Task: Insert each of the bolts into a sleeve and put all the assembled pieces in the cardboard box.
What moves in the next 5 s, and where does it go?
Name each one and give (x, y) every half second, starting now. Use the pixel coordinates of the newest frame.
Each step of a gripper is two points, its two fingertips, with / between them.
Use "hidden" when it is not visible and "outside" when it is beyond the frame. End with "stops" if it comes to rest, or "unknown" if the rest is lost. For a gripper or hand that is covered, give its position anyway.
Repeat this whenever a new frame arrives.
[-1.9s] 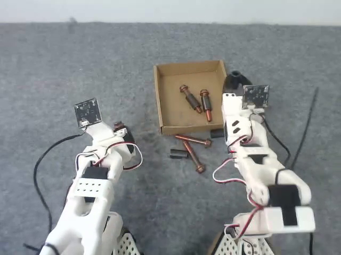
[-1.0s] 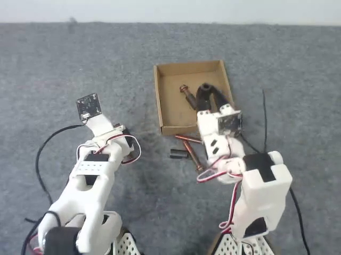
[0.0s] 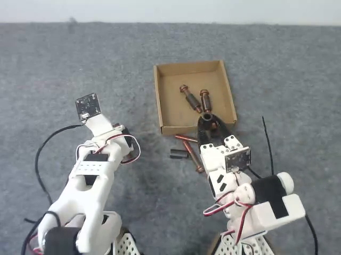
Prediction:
copper bolt: (120, 137) (120, 137) (116, 111) (132, 99) (156, 106) (164, 116) (164, 121) (165, 127) (166, 134) (168, 139) (170, 142)
dark metal sleeve: (207, 120) (184, 127) (175, 134) (172, 138) (170, 140) stops
left gripper: (117, 132)/(123, 129) (117, 132)/(123, 129) (111, 105)/(117, 103) (128, 92)/(134, 91) (152, 99)/(159, 99) (159, 109)/(166, 109) (159, 115)/(166, 115) (160, 121)/(168, 122) (162, 128)/(169, 130) (163, 133)/(172, 135) (160, 129)/(178, 132)
right gripper: (202, 119)/(213, 117) (178, 128)/(189, 124) (170, 135)/(181, 131) (167, 139)/(177, 135) (166, 142)/(175, 137) stops

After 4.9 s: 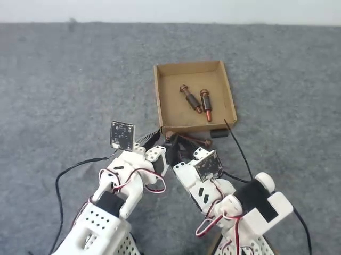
copper bolt: (170, 142) hidden (170, 143) (170, 143) (180, 139) (188, 126) (206, 104) (208, 97) hidden hidden (217, 101)
dark metal sleeve: (170, 142) (170, 142) (170, 142) (170, 142) (180, 137) (188, 123) (206, 100) (207, 94) hidden hidden hidden
left gripper: (160, 130)/(177, 134) (160, 124)/(178, 124) (141, 109)/(150, 109) (121, 121)/(125, 122) (115, 139)/(119, 140) stops
right gripper: (166, 142)/(176, 138) (166, 142)/(176, 138) (166, 142)/(176, 138) (166, 142)/(176, 138) (174, 138)/(185, 133) (183, 123)/(194, 120) (201, 100)/(213, 98) (202, 95)/(213, 92) (208, 95)/(218, 92) (211, 97)/(223, 94) (212, 103)/(225, 99)

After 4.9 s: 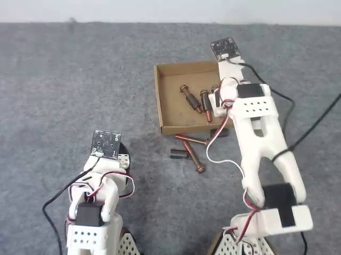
right gripper: (212, 98)/(225, 95) (210, 121)/(221, 116) (207, 144)/(217, 137) (200, 160)/(209, 149) (188, 161)/(193, 148) (177, 161)/(179, 147) (177, 160)/(179, 148) (177, 158)/(179, 148) (182, 150)/(186, 141) (204, 144)/(211, 138) (249, 149)/(259, 148)

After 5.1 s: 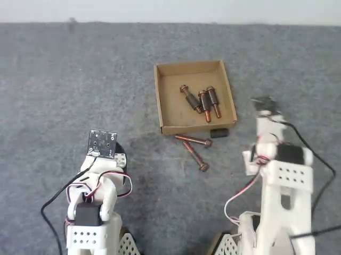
copper bolt: (196, 156) (196, 156) (196, 156) (196, 156) (196, 156) (196, 156) (196, 156) hidden hidden hidden (177, 155)
left gripper: (112, 141)/(116, 141) (112, 141)/(116, 141) (116, 145)/(122, 147) (129, 132)/(139, 138) (167, 140)/(174, 151) (176, 150)/(179, 163) (187, 148)/(188, 161) (197, 153)/(196, 165) (199, 156)/(196, 162) (197, 154)/(198, 160) (180, 149)/(184, 154)
right gripper: (258, 150)/(268, 150) (291, 173)/(300, 177) (294, 177)/(303, 182) (294, 177)/(303, 182) (294, 177)/(303, 182) stops

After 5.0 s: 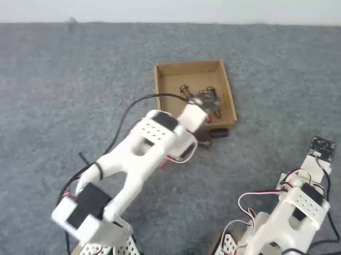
dark metal sleeve: hidden hidden hidden hidden hidden (213, 84) (186, 100) (184, 121) (187, 126) (183, 130) (183, 130)
copper bolt: (177, 155) (145, 156) hidden hidden hidden hidden hidden hidden hidden (100, 133) (111, 105)
left gripper: (180, 149)/(184, 154) (132, 152)/(139, 154) (87, 159)/(94, 158) (87, 160)/(94, 159) (87, 160)/(94, 159) (87, 160)/(94, 159) (87, 160)/(94, 159) (87, 160)/(94, 159) (87, 160)/(94, 159) (94, 127)/(102, 126) (105, 98)/(112, 96)
right gripper: (291, 178)/(300, 182) (286, 171)/(296, 175) (272, 145)/(282, 147) (249, 114)/(260, 113) (228, 99)/(239, 98) (207, 83)/(219, 82) (181, 100)/(192, 98) (178, 121)/(190, 118) (181, 126)/(192, 123) (177, 131)/(189, 127) (177, 131)/(189, 127)

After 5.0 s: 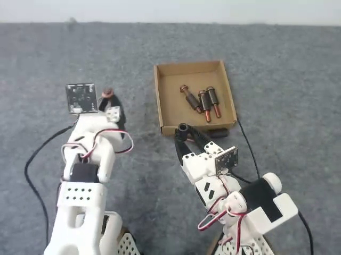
copper bolt: (111, 105) (156, 99) (182, 109) (182, 114) (182, 117) (181, 125) (181, 128) (181, 130) (182, 132) stops
left gripper: (105, 98)/(112, 96) (151, 92)/(159, 93) (178, 102)/(186, 105) (178, 107)/(186, 109) (177, 110)/(185, 113) (176, 120)/(184, 122) (176, 122)/(184, 125) (176, 125)/(184, 127) (171, 125)/(180, 128) (160, 122)/(172, 124) (148, 118)/(164, 120)

